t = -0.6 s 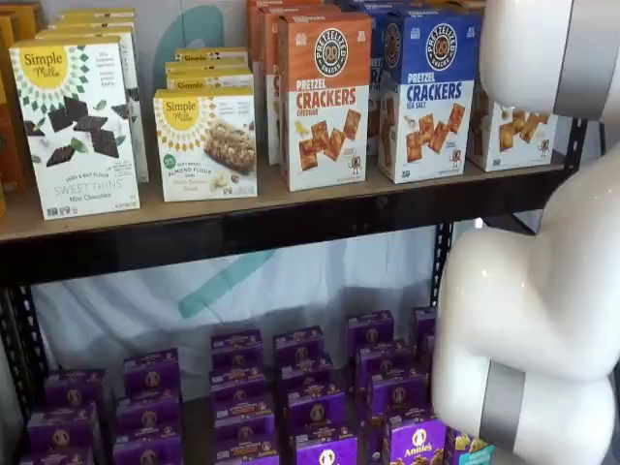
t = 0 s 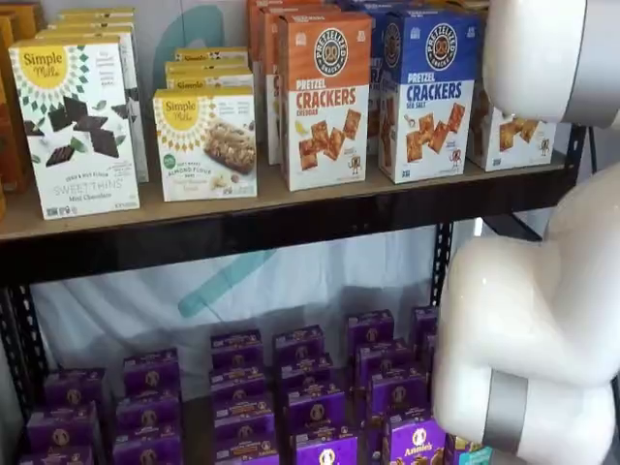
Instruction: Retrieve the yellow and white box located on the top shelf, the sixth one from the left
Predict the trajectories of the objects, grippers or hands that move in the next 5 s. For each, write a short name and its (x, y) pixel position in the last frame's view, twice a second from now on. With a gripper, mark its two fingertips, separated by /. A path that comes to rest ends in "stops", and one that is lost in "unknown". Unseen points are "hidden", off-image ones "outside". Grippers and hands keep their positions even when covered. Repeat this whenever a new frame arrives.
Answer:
robot gripper: (504, 65)/(601, 65) (500, 61)/(596, 61) (495, 57)/(591, 57) (493, 53)/(587, 53) (495, 47)/(586, 47) (496, 42)/(586, 42) (498, 40)/(586, 40) (500, 39)/(585, 39) stops

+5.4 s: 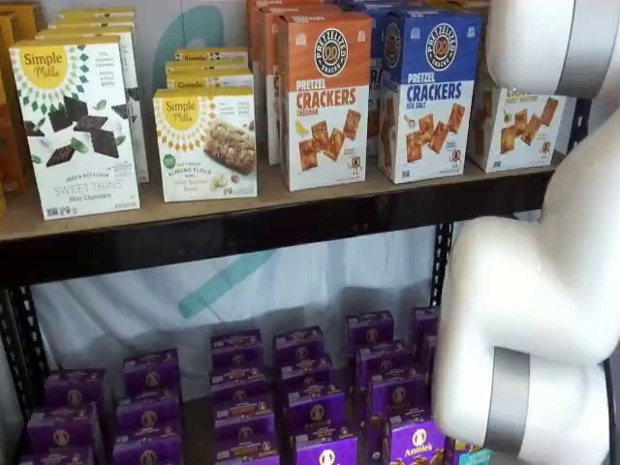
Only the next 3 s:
yellow and white pretzel cracker box: (522, 88) (522, 85) (531, 87) (532, 102) (534, 117) (520, 146) (511, 159)
robot gripper: (504, 41)/(583, 41) (505, 40)/(584, 40) (513, 42)/(593, 45) (511, 53)/(594, 56) (510, 64)/(595, 68) (500, 82)/(590, 86) (492, 89)/(586, 94)

